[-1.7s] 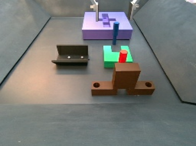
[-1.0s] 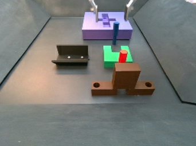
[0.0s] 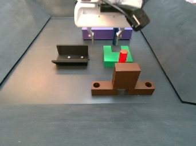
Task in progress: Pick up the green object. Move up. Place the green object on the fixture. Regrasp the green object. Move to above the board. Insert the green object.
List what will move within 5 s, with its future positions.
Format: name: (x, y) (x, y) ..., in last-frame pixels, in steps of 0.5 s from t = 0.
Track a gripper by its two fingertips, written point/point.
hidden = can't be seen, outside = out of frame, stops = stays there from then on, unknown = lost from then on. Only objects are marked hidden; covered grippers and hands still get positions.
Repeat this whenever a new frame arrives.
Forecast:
green U-shaped block: (118, 57) (118, 57) (118, 57) (117, 57) (117, 57) (115, 56) (115, 57) (115, 52) (112, 44) (102, 38) (89, 32)
gripper: (93, 43)/(114, 43) (94, 44)/(114, 45) (95, 48)/(114, 49) (95, 50)/(114, 51) (101, 51)/(109, 51) (99, 49)/(108, 50) (99, 50)/(108, 50) (98, 45)/(107, 45) (97, 39)/(107, 40) (85, 29)/(95, 30) (75, 22)/(85, 23)

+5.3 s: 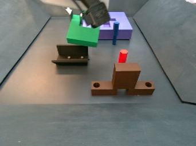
green U-shaped block: (84, 32) (79, 33) (76, 36) (72, 42) (71, 47) (73, 49) stops
gripper: (71, 20)/(81, 22) (66, 20)/(76, 22) (60, 23)/(71, 23) (56, 30)/(67, 31) (57, 34)/(67, 36) (51, 34)/(73, 37) (43, 27)/(68, 27) (37, 25)/(63, 23) (32, 19)/(60, 17) (33, 13)/(61, 13) (34, 13)/(61, 15)

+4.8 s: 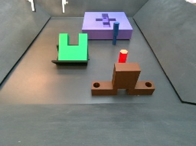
green U-shaped block: (73, 48) (73, 48) (73, 48) (73, 48) (73, 48) (73, 48) (72, 47) (72, 46) (71, 45) (69, 35) (66, 21)
gripper: (34, 10)/(61, 12) (32, 17)/(58, 20) (35, 20)/(60, 24) (44, 29)/(67, 29) (49, 35)/(71, 34) (52, 42)/(73, 40) (58, 42)/(67, 41) (57, 40)/(66, 40) (57, 40)/(67, 39) (55, 37)/(65, 36) outside

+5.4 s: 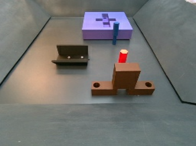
green U-shaped block: hidden hidden hidden hidden hidden hidden (109, 1) (108, 3) (107, 6) (105, 9) (107, 10)
gripper: outside outside outside outside outside outside outside outside (92, 3)/(100, 2) (93, 4)/(100, 4) (94, 5)/(102, 5)

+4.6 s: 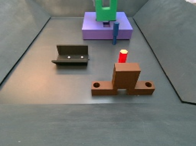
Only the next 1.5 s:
green U-shaped block: (106, 9) (107, 10) (106, 12) (106, 16)
gripper: (94, 5)/(101, 4) (94, 5)/(102, 5) (93, 6)/(101, 6) (94, 13)/(101, 12)

